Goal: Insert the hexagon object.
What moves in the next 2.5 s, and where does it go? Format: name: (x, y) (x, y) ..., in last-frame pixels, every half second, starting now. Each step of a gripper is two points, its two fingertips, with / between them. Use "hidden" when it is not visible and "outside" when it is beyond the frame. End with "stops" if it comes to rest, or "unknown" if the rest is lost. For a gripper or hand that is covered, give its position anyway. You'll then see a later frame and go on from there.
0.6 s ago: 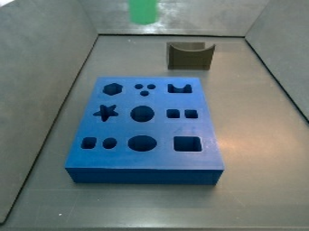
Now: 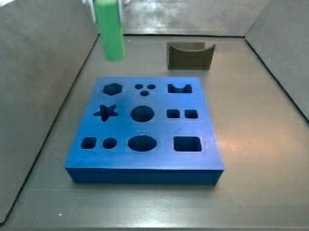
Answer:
green hexagonal peg: (111, 29) (110, 42) (109, 54) (109, 67) (106, 76) (105, 81)
robot gripper: (95, 22)/(121, 23) (95, 35)/(120, 36) (95, 48)/(120, 49) (95, 61)/(119, 61) (93, 73)/(116, 73) (92, 80)/(114, 80)

